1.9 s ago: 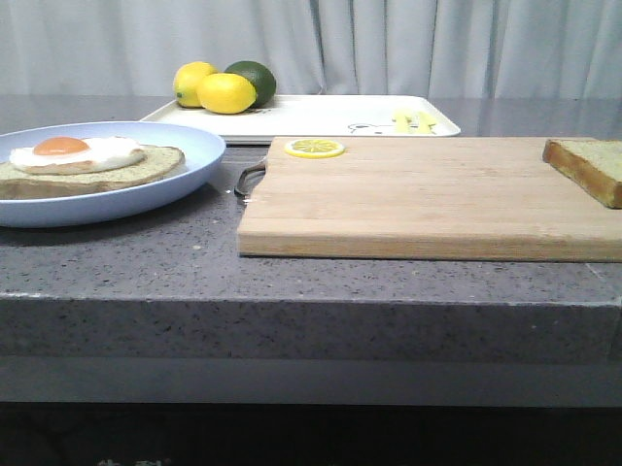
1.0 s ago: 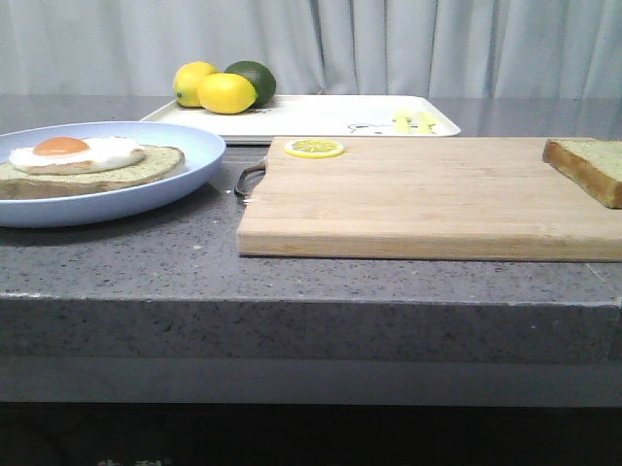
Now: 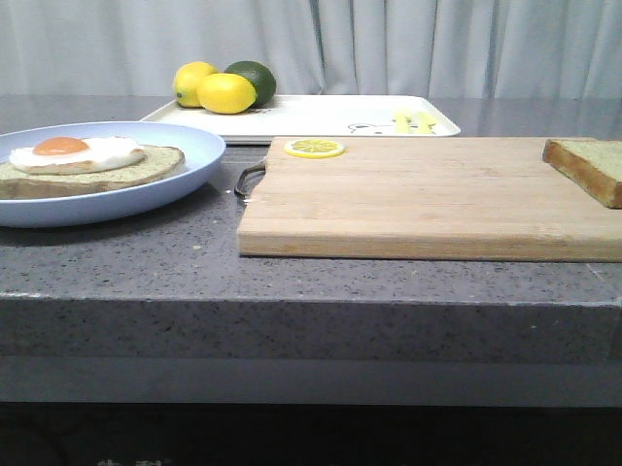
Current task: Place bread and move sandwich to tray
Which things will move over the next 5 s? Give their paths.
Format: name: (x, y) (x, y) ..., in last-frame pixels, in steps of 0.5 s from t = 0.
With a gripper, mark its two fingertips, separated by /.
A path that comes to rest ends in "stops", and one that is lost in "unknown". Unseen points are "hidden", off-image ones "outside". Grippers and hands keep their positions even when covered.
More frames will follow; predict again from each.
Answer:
bread slice: (603, 170) (603, 170) (603, 170) (603, 170) (603, 170) (603, 170) (602, 169) (599, 166) (597, 163) (425, 146) (210, 127)

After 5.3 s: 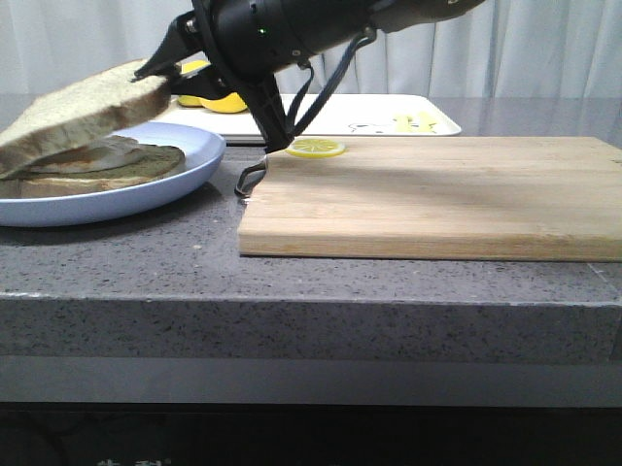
bread slice: (78, 115) (82, 123) (94, 134) (94, 134) (94, 134) (94, 134) (94, 134) (94, 134) (97, 134) (104, 112) (111, 85)
light blue plate: (89, 175) (89, 175) (89, 175) (89, 175) (89, 175) (89, 175) (89, 175) (89, 175) (92, 173) (99, 151) (107, 125)
bread slice: (86, 173) (86, 173) (86, 173) (86, 173) (86, 173) (86, 173) (86, 173) (86, 173) (88, 174) (90, 149) (91, 119)
fried egg: (77, 154) (77, 154) (75, 157) (75, 157) (75, 157) (75, 157) (75, 157) (75, 157) (76, 158) (84, 133) (93, 102)
right gripper: (136, 75)/(163, 91) (137, 85)/(165, 110) (192, 38)/(230, 73) (392, 35)/(404, 52) outside outside outside outside outside outside outside

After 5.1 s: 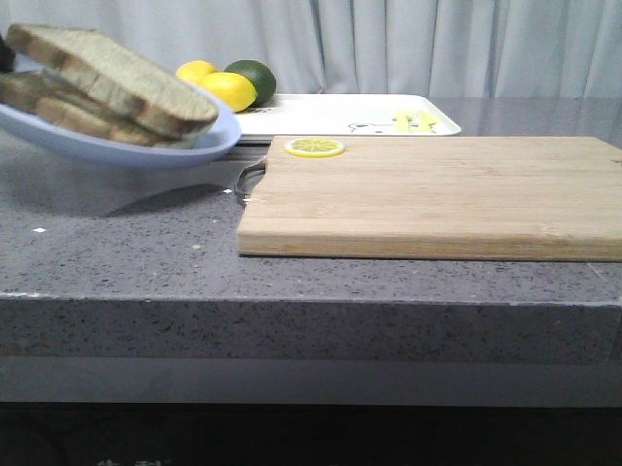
bread slice: (113, 80) (204, 73) (258, 78) (289, 78) (296, 76) (298, 78) (302, 83) stops
light blue plate: (109, 120) (192, 99) (251, 105) (284, 105) (292, 102) (293, 107) (296, 111) stops
bread slice: (91, 113) (181, 100) (243, 104) (275, 103) (283, 101) (288, 105) (292, 107) stops
fried egg: (95, 96) (186, 86) (246, 93) (277, 93) (284, 92) (288, 95) (292, 98) stops
left gripper: (12, 70)/(0, 87) (116, 70)/(96, 80) (184, 92)/(164, 98) (223, 91)/(201, 97) (232, 86)/(210, 93) (235, 94)/(212, 101) (227, 74)/(209, 84) (213, 37)/(201, 51) (211, 21)/(198, 35) outside outside

